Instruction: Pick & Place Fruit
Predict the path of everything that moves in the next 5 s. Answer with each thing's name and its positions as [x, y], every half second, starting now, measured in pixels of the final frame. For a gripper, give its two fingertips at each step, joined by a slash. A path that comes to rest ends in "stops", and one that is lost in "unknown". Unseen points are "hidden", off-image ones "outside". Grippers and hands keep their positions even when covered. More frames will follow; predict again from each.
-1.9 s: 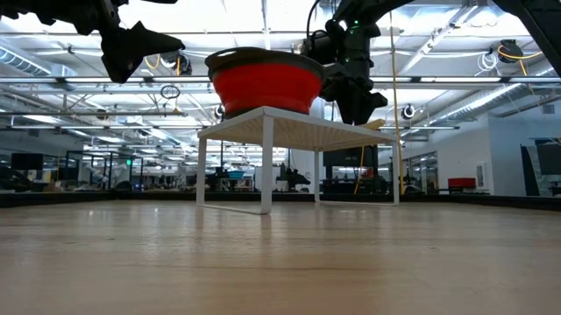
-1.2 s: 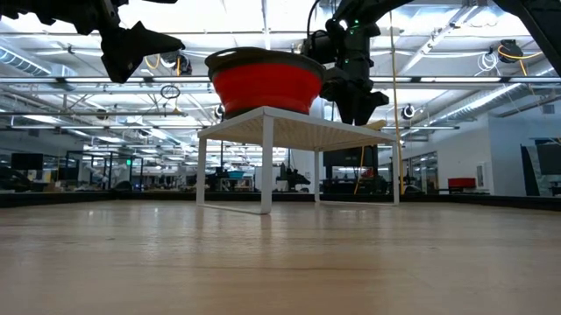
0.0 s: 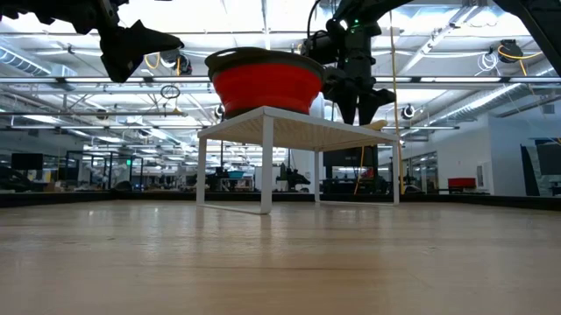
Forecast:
robot's left gripper: [184, 41]/outside [184, 41]/outside [183, 40]/outside [183, 40]/outside [184, 37]/outside [184, 38]/outside [187, 29]/outside [181, 31]/[168, 2] [164, 37]/[147, 12] [153, 53]/[133, 30] [144, 56]/[123, 34]
robot's right gripper: [354, 128]/[366, 131] [353, 127]/[366, 131] [355, 126]/[369, 129] [355, 127]/[369, 130] [354, 106]/[368, 111] [367, 51]/[372, 55] [372, 21]/[372, 21] [388, 28]/[388, 28] [411, 32]/[411, 32] [418, 63]/[418, 63] [432, 78]/[432, 78]

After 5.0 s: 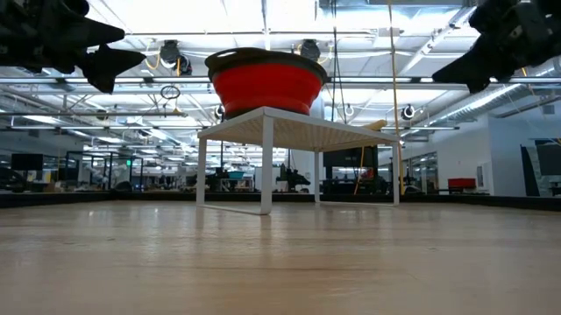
robot's left gripper: [144, 56]/[123, 34] [144, 55]/[124, 33] [144, 69]/[123, 50] [143, 70]/[122, 52] [143, 69]/[122, 52] [143, 72]/[122, 54] [145, 78]/[127, 63] stops
robot's right gripper: [432, 78]/[432, 78] [428, 108]/[428, 108] [427, 113]/[427, 113] [427, 114]/[427, 114] [429, 122]/[429, 122] [441, 121]/[441, 121] stops

